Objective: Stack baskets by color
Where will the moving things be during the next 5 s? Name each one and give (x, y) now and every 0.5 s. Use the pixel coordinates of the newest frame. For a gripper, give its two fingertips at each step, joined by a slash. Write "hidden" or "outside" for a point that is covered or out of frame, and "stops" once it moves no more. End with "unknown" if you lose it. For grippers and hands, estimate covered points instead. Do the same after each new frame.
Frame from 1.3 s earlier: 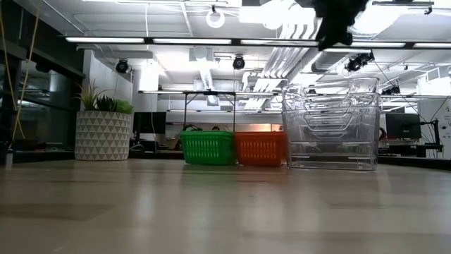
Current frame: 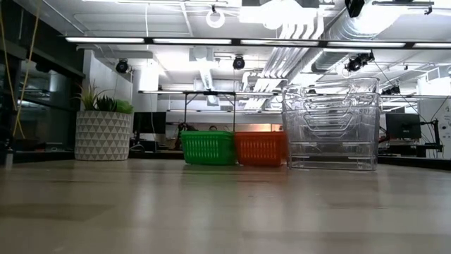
robot's left gripper: outside outside (111, 17)/(111, 17) (116, 59)/(116, 59) (119, 69)/(119, 69) stops
robot's right gripper: outside outside outside outside (356, 5)/(356, 5) (370, 15)/(370, 15) (364, 23)/(364, 23) (374, 25)/(374, 25) (367, 38)/(367, 38) (358, 44)/(358, 44) (358, 57)/(358, 57)

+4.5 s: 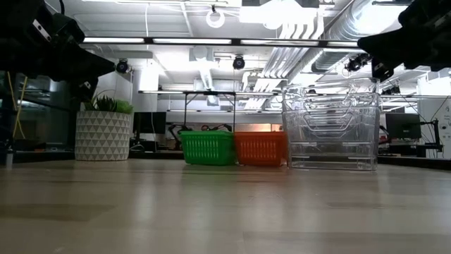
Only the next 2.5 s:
robot's right gripper: (358, 44)/(358, 44) (358, 57)/(358, 57) (354, 62)/(354, 62) stops

